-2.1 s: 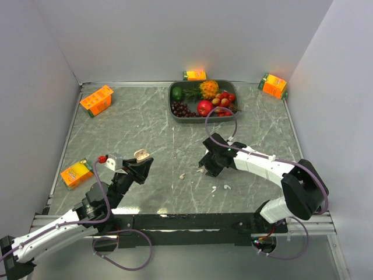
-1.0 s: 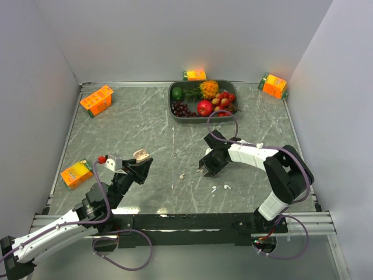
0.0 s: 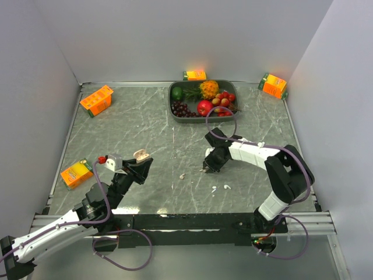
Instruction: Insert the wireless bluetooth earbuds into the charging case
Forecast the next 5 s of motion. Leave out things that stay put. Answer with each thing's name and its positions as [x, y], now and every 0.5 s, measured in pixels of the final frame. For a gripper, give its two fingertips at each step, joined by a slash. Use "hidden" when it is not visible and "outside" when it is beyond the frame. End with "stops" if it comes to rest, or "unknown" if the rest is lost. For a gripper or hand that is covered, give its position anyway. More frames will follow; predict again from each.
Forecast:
beige charging case: [142, 155] [155, 159] [166, 162] [168, 163] [167, 163] [167, 163] [166, 163] [166, 163] [162, 162] [159, 167] [154, 165]
beige earbud: [203, 170] [198, 161] [192, 153] [179, 155] [171, 163] [168, 164] [165, 165] [165, 166] [161, 164] [157, 168] [152, 167]
robot's left gripper: [148, 156]/[152, 158] [156, 158]/[160, 160] [172, 163]/[175, 168] [175, 163]/[177, 168] [175, 163]/[177, 168] [175, 164]/[177, 169] [174, 164]/[177, 169] [173, 163]/[176, 168] [170, 162]/[173, 167] [168, 166]/[170, 172] [163, 163]/[166, 169]
robot's right gripper: [205, 169]/[207, 171] [199, 145]/[202, 145] [191, 153]/[194, 151] [178, 155]/[181, 153] [170, 164]/[172, 162] [166, 163]/[168, 161] [165, 164]/[167, 162] [161, 167]/[169, 159] [187, 153]/[202, 143] [186, 163]/[196, 157] [182, 159]/[185, 156]

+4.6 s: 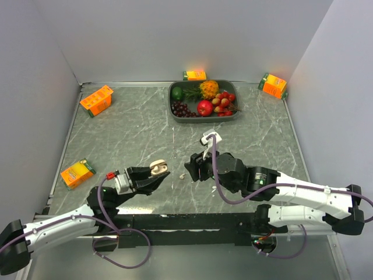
beige charging case: [159, 167] [154, 164] [150, 162] [147, 162] [144, 163] [144, 163] [145, 163] [145, 163] [145, 163] [146, 163] [147, 165]
beige earbud: [156, 169] [152, 166] [148, 164] [145, 164] [142, 165] [142, 165] [142, 165] [143, 165] [143, 165] [144, 166] [145, 168]
beige earbud: [182, 176] [182, 176] hidden hidden hidden hidden [196, 164] [196, 167] [196, 167] hidden hidden
robot's left gripper: [167, 166]/[169, 171] [163, 163]/[166, 169] [157, 160]/[160, 164] [156, 161]/[159, 165] [152, 162]/[155, 166] [153, 163]/[156, 166] [153, 162]/[156, 166] [154, 162]/[156, 166] [154, 162]/[156, 166] [154, 162]/[157, 166] [156, 165]/[159, 169]
robot's right gripper: [185, 164]/[195, 158] [182, 159]/[187, 155] [187, 180]/[197, 175] [182, 180]/[191, 177] [179, 177]/[185, 175] [179, 176]/[182, 176] [196, 164]/[198, 165] [193, 165]/[197, 168] [192, 164]/[199, 168] [194, 164]/[202, 161] [192, 167]/[199, 162]

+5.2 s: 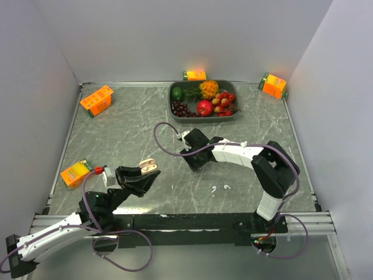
robot's right gripper: [191, 168]/[198, 163] [192, 167]/[196, 163] [190, 169]/[197, 165] [193, 168]/[197, 166] [192, 169]/[195, 168] [190, 167]/[193, 167] [195, 170]/[197, 170] [193, 170]/[202, 171] [191, 170]/[200, 167] [193, 171]/[200, 168] [194, 172]/[199, 170]

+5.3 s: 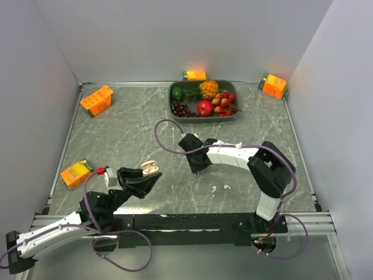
beige charging case: [150, 168] [151, 167] [156, 165] [159, 163] [160, 165] [161, 166] [162, 167] [163, 167] [163, 167] [165, 166] [166, 164]
beige earbud: [147, 171] [148, 170] [154, 168] [157, 167] [158, 168] [159, 170] [159, 170] [160, 170] [160, 170] [162, 169] [163, 167]
beige earbud: [198, 173] hidden hidden [179, 156] [172, 160] [165, 164] [166, 163] [168, 162] [168, 162] [172, 157] [174, 154]
robot's left gripper: [158, 168]/[161, 172] [159, 167]/[161, 172] [168, 165]/[171, 170] [167, 162]/[170, 167] [169, 164]/[172, 168] [171, 166]/[173, 171] [171, 167]/[173, 172] [171, 167]/[173, 172] [171, 167]/[174, 172] [174, 166]/[176, 171] [173, 165]/[176, 169]
robot's right gripper: [195, 171]/[198, 170] [192, 148]/[195, 147] [184, 151]/[186, 149] [177, 156]/[179, 153] [168, 162]/[170, 160] [163, 164]/[165, 162] [164, 166]/[166, 163] [166, 162]/[169, 160] [166, 163]/[168, 160] [168, 161]/[170, 159] [173, 151]/[176, 149]

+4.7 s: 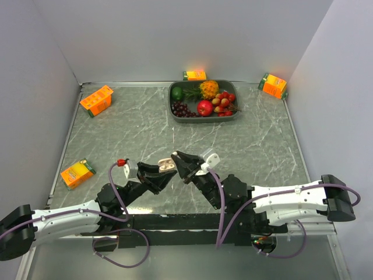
beige charging case: [167, 165] [166, 163] [166, 162] [166, 162] [167, 162] [164, 162] [158, 161] [149, 160] [151, 162] stops
beige earbud: [163, 168] [163, 166] [163, 165] [164, 165] [164, 165] [162, 165] [155, 164] [147, 163] [149, 165] stops
beige earbud: [175, 153] [174, 155] [173, 157] [172, 160] [172, 160] [173, 160] hidden hidden hidden hidden [194, 175]
robot's left gripper: [174, 166]/[176, 170] [173, 163]/[176, 167] [174, 163]/[176, 167] [174, 162]/[177, 166] [175, 163]/[177, 167] [175, 163]/[178, 167] [173, 163]/[176, 167] [157, 159]/[160, 163] [159, 162]/[162, 165] stops
robot's right gripper: [172, 154]/[175, 152] [172, 154]/[175, 151] [170, 158]/[173, 156] [169, 160]/[172, 158] [170, 161]/[173, 159] [170, 161]/[173, 159] [176, 157]/[179, 155] [194, 150]/[196, 150] [193, 173]/[195, 173] stops

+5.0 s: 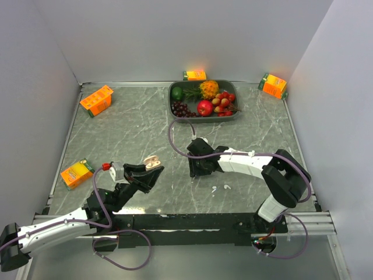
robot's right gripper: [191, 175]/[198, 174] [182, 162]/[201, 164] [187, 155]/[194, 158] [188, 169]/[197, 172] [194, 174]/[202, 177] [193, 174]/[201, 177] [192, 174]/[199, 177] [191, 174]/[197, 177] [192, 174]/[198, 176] [194, 174]/[199, 176] [196, 174]/[199, 175]

